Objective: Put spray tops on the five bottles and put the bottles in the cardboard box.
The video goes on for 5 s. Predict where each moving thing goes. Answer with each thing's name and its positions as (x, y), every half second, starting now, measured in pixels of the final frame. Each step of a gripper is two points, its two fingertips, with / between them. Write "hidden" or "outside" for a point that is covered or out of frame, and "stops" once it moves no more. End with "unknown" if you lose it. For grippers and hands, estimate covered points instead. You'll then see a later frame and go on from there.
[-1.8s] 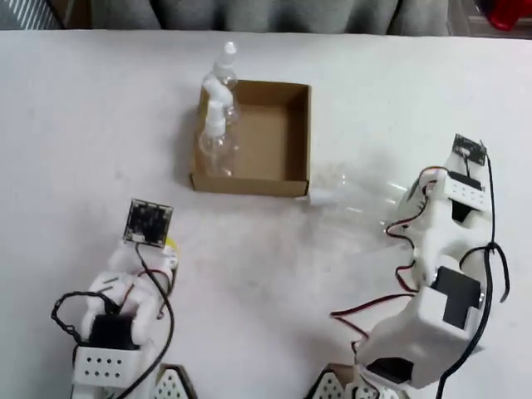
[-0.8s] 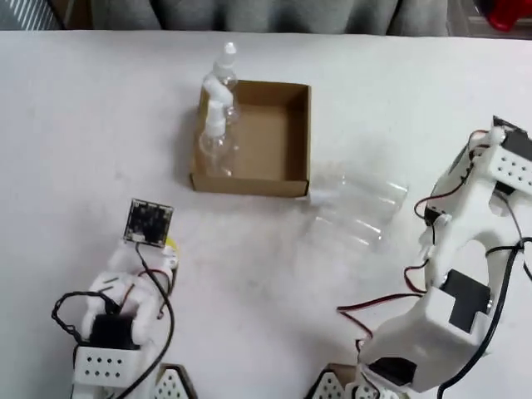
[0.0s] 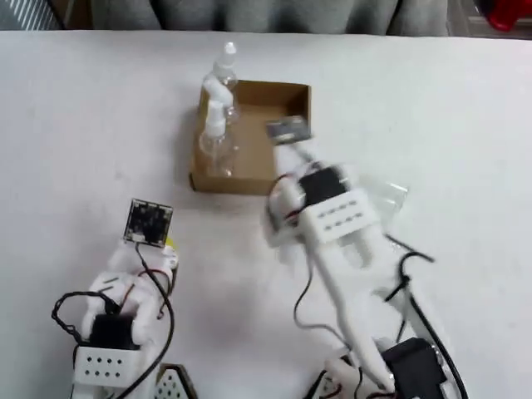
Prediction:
clear plastic bottle: hidden (357, 228) (357, 228) (357, 228) hidden hidden (385, 233) (389, 230) (392, 223) hidden hidden
right gripper: (281, 234)/(293, 230) (234, 241)/(248, 240) (243, 236)/(264, 236) (295, 216)/(318, 217) (314, 222)/(336, 220) (349, 232)/(369, 230) (390, 242)/(408, 243) (432, 243)/(451, 247) (420, 219)/(441, 224) (371, 194)/(393, 201) (334, 184)/(354, 197)

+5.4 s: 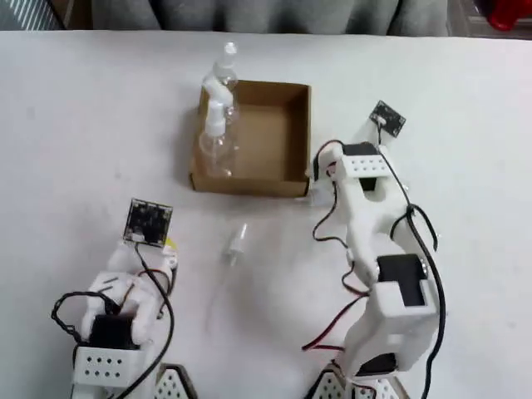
white spray top: (238, 244) (241, 247) (245, 252) (245, 252) (246, 251) (255, 256) (270, 266) stops
white spray top: (320, 199) (316, 202) (310, 208) (311, 209) (310, 209) (314, 210) (323, 211) (289, 215) (235, 235) (228, 246) (229, 249)
right gripper: (321, 186)/(339, 204) (320, 189)/(337, 207) (325, 190)/(341, 207) (325, 190)/(342, 207) (313, 196)/(326, 213) (316, 200)/(326, 215) (325, 201)/(333, 214) (289, 206)/(300, 214) (230, 228)/(244, 230) (238, 234)/(254, 234) (337, 222)/(356, 215)

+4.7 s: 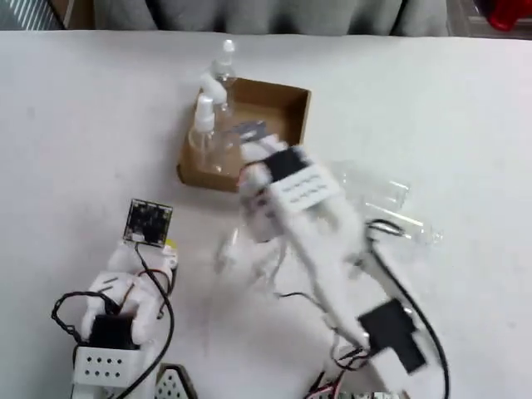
clear plastic bottle: (396, 224) (396, 224) (396, 224) (396, 224) (396, 224) (396, 224) (397, 227) (397, 230) (397, 234) stops
right gripper: (254, 233)/(272, 230) (393, 214)/(411, 204) (391, 204)/(411, 197) (392, 204)/(413, 203) (382, 191)/(403, 189) (368, 191)/(389, 190) (386, 199)/(403, 204) (411, 209)/(426, 220) (436, 218)/(448, 235) (432, 219)/(443, 238) (421, 217)/(431, 237)

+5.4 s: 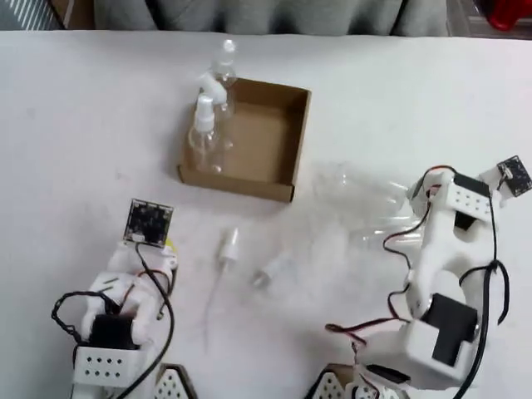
clear plastic bottle: (396, 236) (392, 238) (429, 248) hidden hidden hidden hidden hidden hidden hidden (436, 264)
right gripper: (412, 216)/(421, 236) (407, 220)/(419, 241) (438, 220)/(455, 233) (430, 241)/(453, 228) (426, 238)/(453, 230) (444, 236)/(472, 234) (433, 244)/(461, 244) (433, 244)/(463, 244) (433, 242)/(462, 243) (431, 246)/(458, 246) (415, 255)/(444, 259)

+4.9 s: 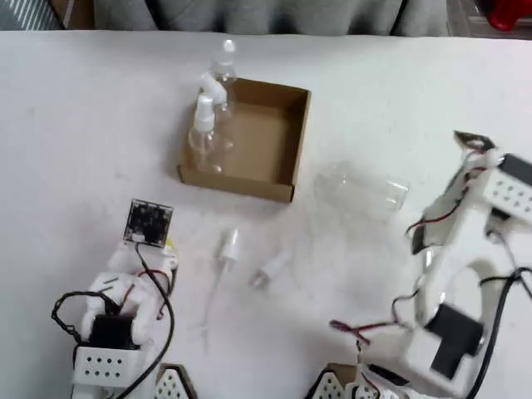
white spray top: (229, 249) (229, 249) (229, 249) (229, 249) (229, 249) (229, 249) (210, 228) (162, 173) (114, 119) (68, 65) (127, 59)
clear plastic bottle: (436, 264) hidden hidden hidden hidden hidden hidden hidden (283, 176) (258, 200) (251, 209)
left gripper: (160, 237)/(168, 238) (149, 231)/(158, 233) (187, 233)/(195, 236) (217, 235)/(227, 240) (219, 238)/(232, 245) (221, 240)/(238, 249) (202, 221)/(224, 228) (153, 168)/(180, 169) (104, 115)/(136, 110) (57, 61)/(104, 53) (113, 52)/(168, 55)
right gripper: (421, 254)/(450, 258) (392, 260)/(423, 263) (384, 263)/(416, 266) (383, 264)/(415, 267) (384, 264)/(415, 266) (384, 263)/(415, 266) (364, 249)/(398, 248) (316, 217)/(354, 207) (267, 184)/(310, 165) (231, 200)/(274, 175) (222, 209)/(263, 180)

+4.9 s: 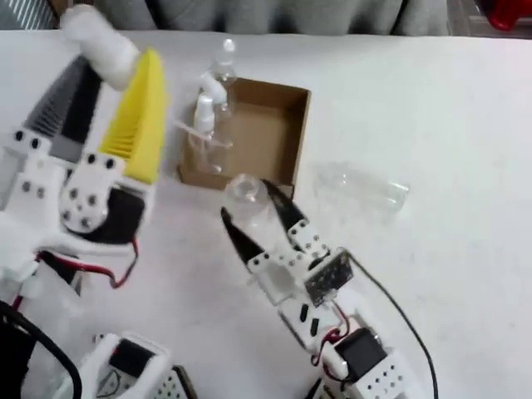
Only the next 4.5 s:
white spray top: (108, 54) (205, 80) (205, 99) (211, 121) (234, 156) (243, 170) (255, 166) (269, 159) (279, 146) (284, 123)
clear plastic bottle: (251, 208) (251, 214) (251, 214) (251, 214) (252, 216) (255, 220) (263, 214) (273, 206) (278, 192) (277, 173)
left gripper: (93, 47)/(152, 48) (191, 72)/(234, 80) (191, 88)/(233, 97) (196, 109)/(236, 119) (222, 150)/(255, 160) (232, 163)/(267, 177) (219, 170)/(246, 181) (201, 178)/(217, 184) (208, 195)/(217, 200) (254, 229)/(257, 234)
right gripper: (223, 208)/(263, 179) (220, 214)/(260, 185) (220, 214)/(260, 185) (221, 214)/(260, 186) (224, 217)/(264, 189) (228, 223)/(270, 196) (237, 214)/(279, 190) (246, 201)/(289, 180) (251, 185)/(295, 167) (251, 164)/(297, 149)

